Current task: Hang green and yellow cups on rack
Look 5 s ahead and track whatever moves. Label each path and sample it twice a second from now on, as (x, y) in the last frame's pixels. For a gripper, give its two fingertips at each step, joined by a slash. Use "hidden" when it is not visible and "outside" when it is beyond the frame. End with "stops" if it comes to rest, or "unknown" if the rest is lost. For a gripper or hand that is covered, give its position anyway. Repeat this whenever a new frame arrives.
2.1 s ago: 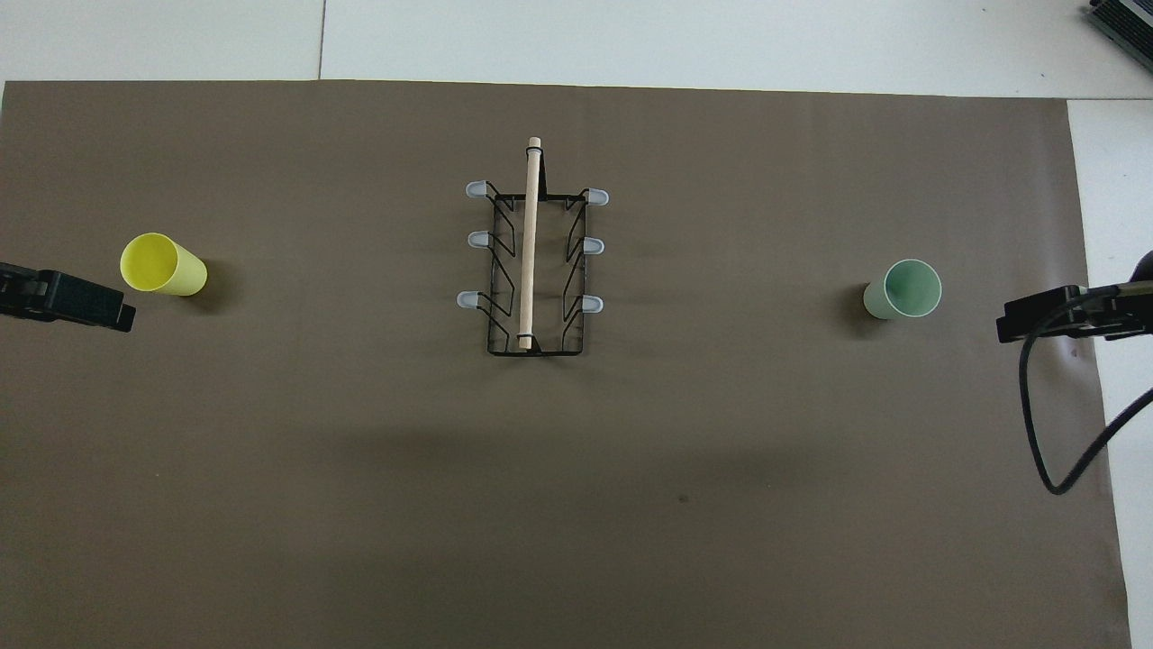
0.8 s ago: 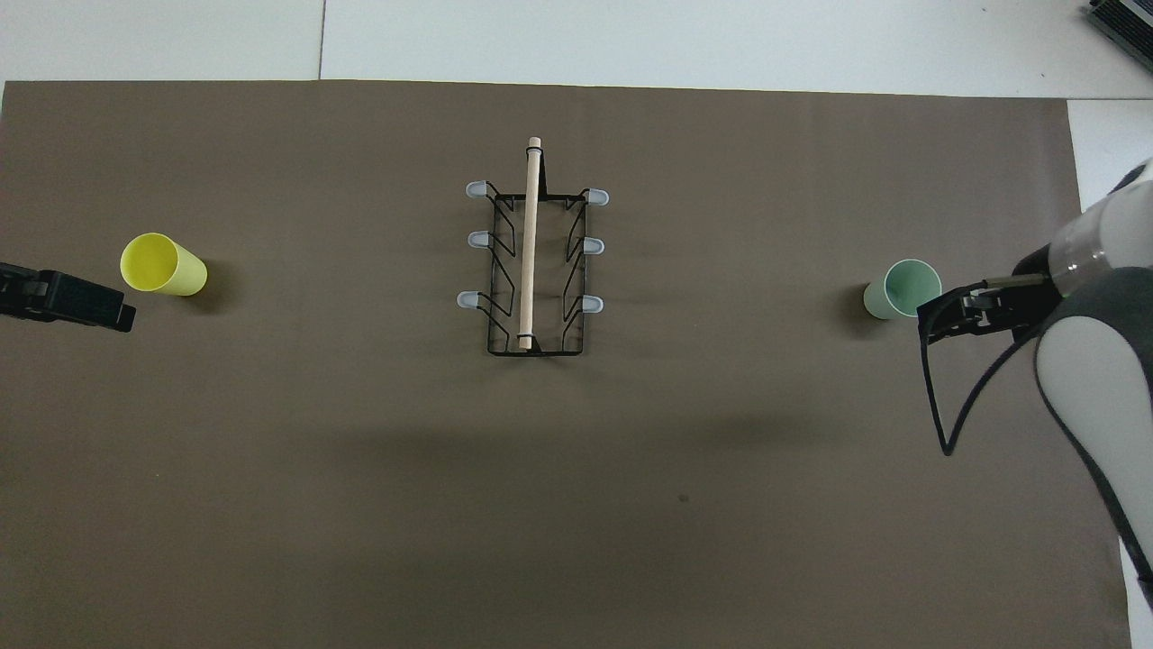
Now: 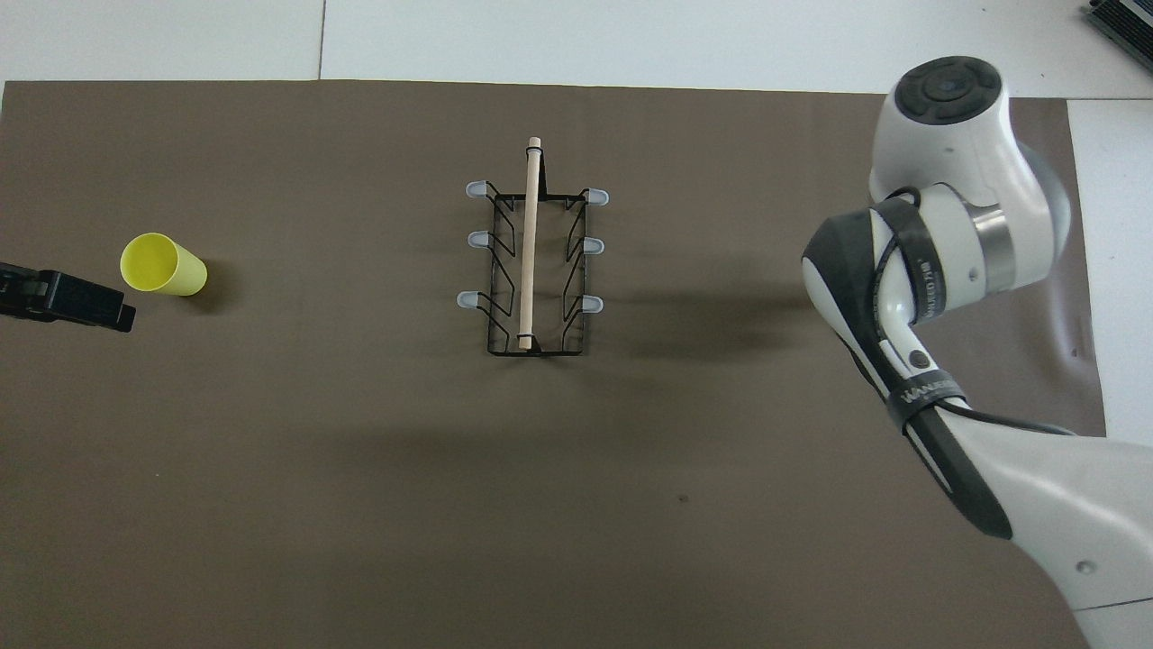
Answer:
green cup: hidden (903, 290) (903, 290) (905, 290) (912, 288) (904, 279) hidden hidden (695, 202) (663, 197) (633, 217)
robot's left gripper: (121, 318)/(23, 307) (121, 318)/(23, 307) (121, 318)/(23, 307) (123, 318)/(26, 307) (122, 319)/(24, 307) (134, 315)/(36, 301) (132, 291)/(40, 284) (130, 225)/(47, 229) (118, 195)/(48, 218) (96, 199)/(41, 242) (93, 209)/(70, 271)
robot's right gripper: (928, 247)/(871, 293) (877, 248)/(866, 310) (883, 259)/(890, 320) (891, 264)/(903, 324) (903, 266)/(912, 310) (889, 250)/(884, 296) (849, 261)/(829, 304) (781, 234)/(757, 278) (711, 193)/(683, 239) (660, 175)/(626, 221) (639, 184)/(600, 226)

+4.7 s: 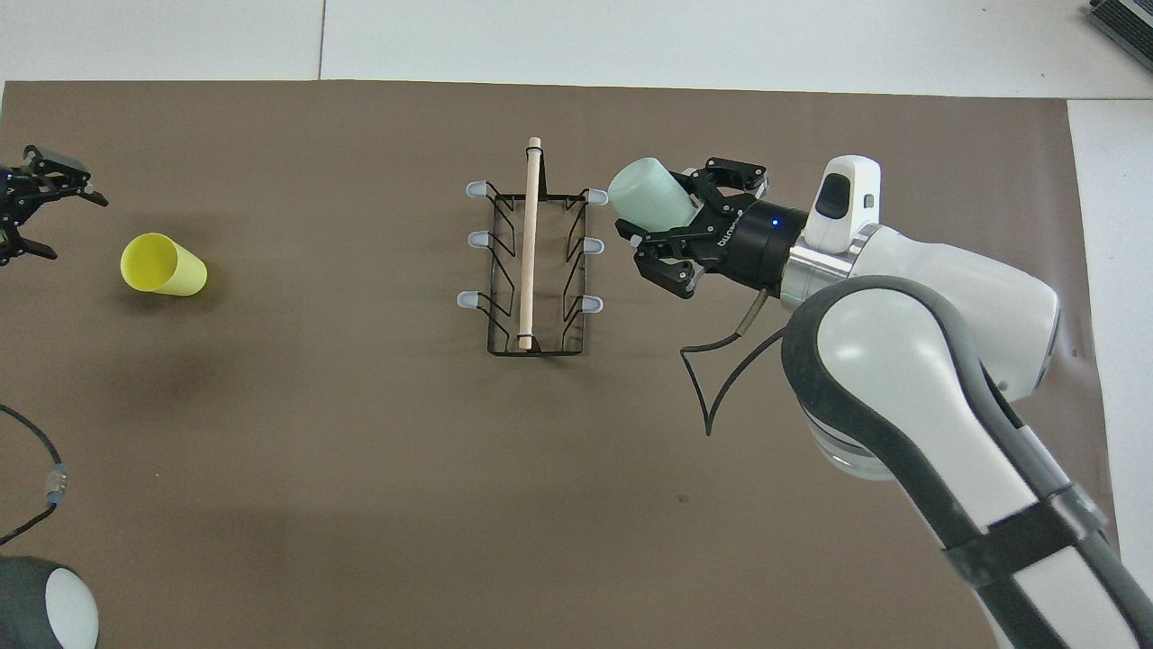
green cup: (650, 197) (626, 226) (602, 254) (588, 273) (589, 290) (593, 292) (595, 295) (589, 306) stops
yellow cup: (164, 265) (164, 265) (164, 265) (164, 265) (164, 265) (164, 265) (164, 264) (192, 248) (187, 232) (197, 236) (259, 258)
robot's left gripper: (98, 201)/(50, 250) (99, 216)/(83, 279) (102, 245)/(110, 307) (127, 269)/(151, 321) (140, 269)/(171, 319) (158, 257)/(194, 306) (166, 249)/(203, 298) (192, 229)/(225, 278) (191, 202)/(214, 249) (192, 198)/(198, 254) (264, 221)/(245, 273)
robot's right gripper: (657, 180)/(622, 225) (634, 188)/(594, 229) (604, 232)/(568, 274) (586, 245)/(551, 290) (585, 265)/(555, 309) (592, 263)/(562, 307) (594, 268)/(564, 311) (600, 271)/(560, 329) (615, 250)/(570, 310) (702, 205)/(654, 273) (774, 174)/(735, 249)

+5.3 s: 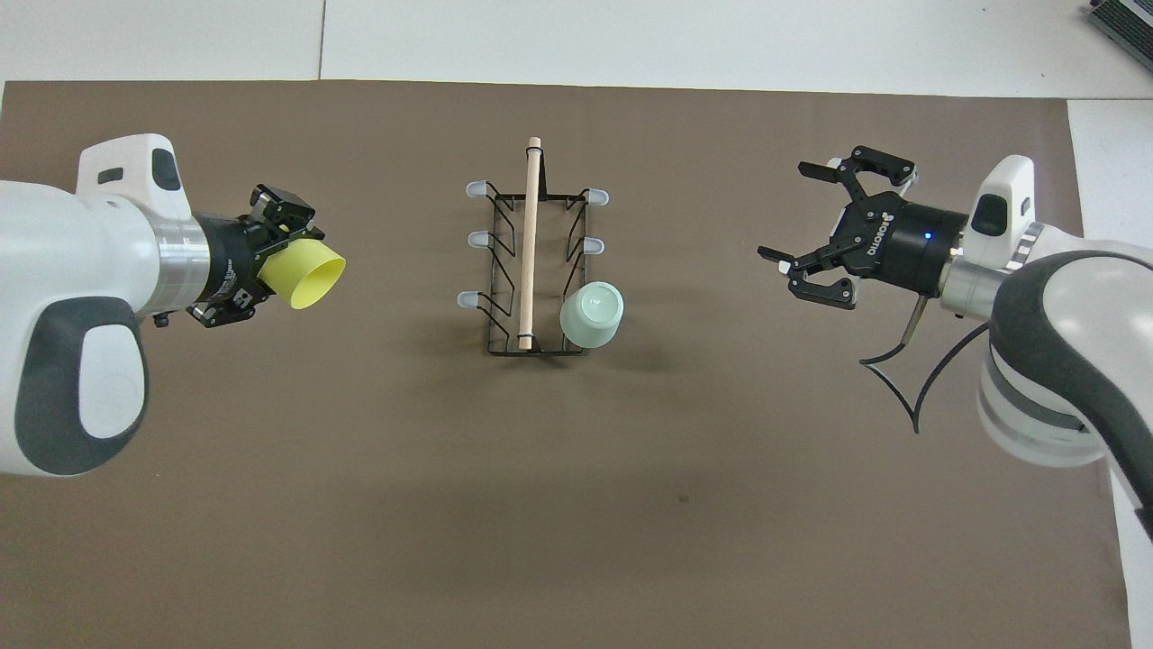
yellow cup: (301, 270) (360, 262) (395, 244) (428, 253) (447, 286) (462, 305) (474, 306) stops
robot's left gripper: (317, 231)/(288, 278) (380, 232)/(336, 269) (427, 227)/(379, 257) (460, 231)/(414, 261) (471, 261)/(428, 291) (487, 280)/(445, 313) (496, 252)/(441, 301) (457, 228)/(387, 269) (335, 216)/(249, 239) (206, 260)/(108, 250) (142, 278)/(42, 261)
robot's right gripper: (799, 174)/(763, 249) (870, 189)/(832, 260) (958, 211)/(897, 268) (1041, 235)/(951, 268) (1057, 317)/(960, 317) (1111, 341)/(1012, 332) outside/(1052, 345) (1139, 353)/(1037, 348) (1112, 349)/(1013, 348) stops

